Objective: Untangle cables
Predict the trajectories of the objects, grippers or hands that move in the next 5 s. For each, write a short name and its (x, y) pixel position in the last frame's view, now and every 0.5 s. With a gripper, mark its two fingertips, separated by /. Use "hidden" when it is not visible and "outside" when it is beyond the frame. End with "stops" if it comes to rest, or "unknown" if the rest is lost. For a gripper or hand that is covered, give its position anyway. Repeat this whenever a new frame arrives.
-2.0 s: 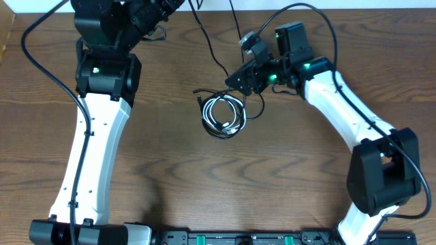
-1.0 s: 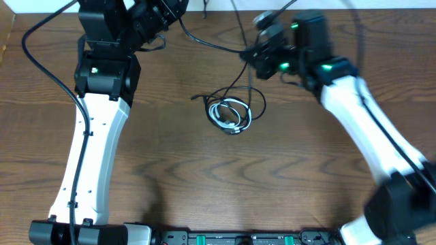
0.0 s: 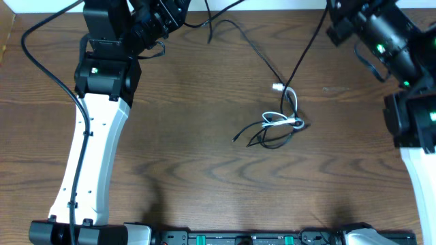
white cable: (283, 112) (277, 94) (265, 115) (266, 124) (268, 125) (268, 125) (268, 125) (268, 125) (268, 125) (260, 120) (223, 95)
long black cable: (267, 56) (267, 51) (262, 67) (275, 79) (281, 82) (274, 82) (274, 81) (275, 80) (275, 80) (275, 77) (278, 69)
short black cable: (270, 133) (267, 108) (262, 111) (263, 120) (264, 120) (264, 120) (264, 120) (264, 120) (264, 120) (260, 117) (240, 104)
robot's left gripper: outside outside (189, 19)/(190, 19) (279, 26)/(282, 27) (239, 56)/(268, 60) (196, 88)/(224, 93) (222, 115)/(240, 116) (240, 114)/(254, 114) (244, 112)/(253, 111) (249, 115)/(250, 115) (196, 61)/(197, 61)
robot's right gripper: outside outside (303, 22)/(303, 22) (318, 31)/(318, 31) (328, 36)/(328, 36) (329, 41)/(329, 41) (330, 41)/(330, 41) (330, 43)/(330, 43) (331, 44)/(331, 44) (332, 46)/(332, 46) (359, 49)/(359, 49)

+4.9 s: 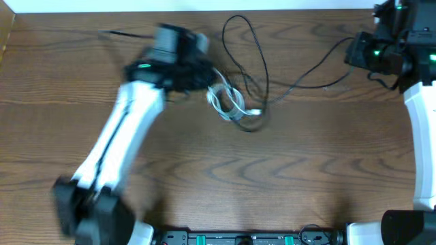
white cable: (228, 99) (201, 82) (177, 71) (171, 81) (166, 81) (159, 75) (146, 76) (132, 76) (127, 77) (134, 80) (141, 80)
long black cable: (276, 68) (285, 74) (288, 82) (263, 102) (253, 110) stops
short black cable: (244, 105) (224, 99) (207, 96) (205, 109) (204, 114) stops
robot's left gripper: (214, 75)/(215, 75) (145, 45)/(146, 44) (118, 44)/(119, 43) (137, 41)/(138, 41) (134, 26)/(135, 25) (117, 12)/(118, 12) outside outside outside outside outside
robot's right gripper: (351, 49)/(351, 49) (395, 58)/(395, 58) (399, 79)/(399, 79) (365, 58)/(390, 66) (287, 48)/(314, 39) (221, 76)/(239, 61) (198, 100)/(211, 82) (198, 103)/(210, 85) (197, 104)/(207, 86) (189, 110)/(189, 90) (192, 105)/(182, 84)

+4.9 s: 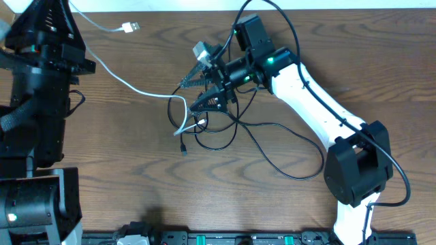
white cable: (136, 80) (162, 80) (188, 81) (221, 79) (278, 67) (295, 65) (252, 78) (228, 99) (227, 114) (226, 120) (228, 106)
long black cable: (253, 110) (253, 110) (253, 110) (255, 110) (265, 108) (270, 107) (267, 106) stops
robot's left gripper: outside outside (103, 38)/(119, 28) (121, 66)/(147, 47) (123, 67)/(150, 49) stops
robot's right gripper: (192, 107)/(183, 86) (171, 109)/(168, 101) (192, 92)/(192, 92) (234, 36)/(234, 36) outside (256, 7)/(256, 7) (235, 35)/(235, 35) (203, 89)/(203, 89) (216, 90)/(216, 90) (202, 110)/(202, 110) (202, 90)/(202, 90)

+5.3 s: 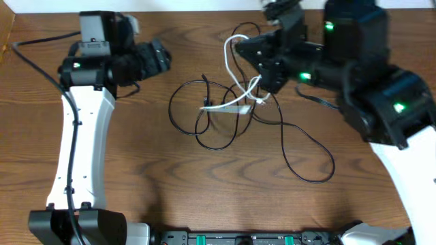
white cable: (237, 82) (241, 84) (334, 39) (392, 26) (417, 34) (405, 43) (408, 45) stops
robot's left gripper: (147, 66)/(172, 57) (196, 91)/(219, 87) (196, 91)/(218, 87) (194, 90)/(217, 86) (193, 89)/(216, 85) (193, 88)/(216, 85) (193, 84)/(217, 82) (171, 72)/(199, 71) (135, 82)/(163, 74) (125, 83)/(153, 73) (123, 83)/(152, 73)
robot's right gripper: (237, 48)/(237, 48) (248, 38)/(248, 38) outside outside outside (430, 10)/outside (419, 18)/outside (366, 5)/(387, 19) (268, 50)/(297, 53) (242, 78)/(266, 73) (236, 95)/(256, 90)

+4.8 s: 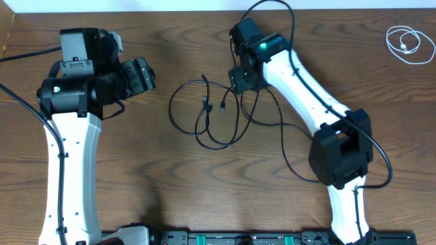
long black cable: (266, 106) (268, 108) (271, 108) (272, 108) (272, 108) (271, 103) (272, 86) (305, 65) (362, 65) (402, 75) (405, 79)
robot's right gripper: (237, 89)/(259, 83) (254, 93)/(258, 92) (262, 94)/(280, 87) (258, 99)/(271, 92) (264, 98)/(274, 93) (271, 99)/(271, 99) (279, 37)/(279, 37) outside outside outside outside

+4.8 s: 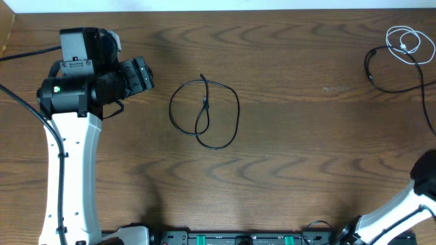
short black cable: (204, 114) (204, 114) (204, 114) (204, 114) (204, 114) (204, 114) (204, 114) (204, 114) (203, 115) (208, 112) (222, 106)
robot's left gripper: (121, 82)/(150, 72) (121, 82)/(150, 72) (121, 82)/(150, 72) (115, 82)/(145, 72) (71, 95)/(100, 78) stops
robot's right gripper: outside outside (430, 62)/outside (330, 34)/(353, 38) (228, 67)/(250, 64) (199, 98)/(216, 94) (200, 110)/(212, 107) (200, 116)/(211, 114) (197, 117)/(210, 115) (194, 115)/(206, 113) (202, 117)/(202, 117)

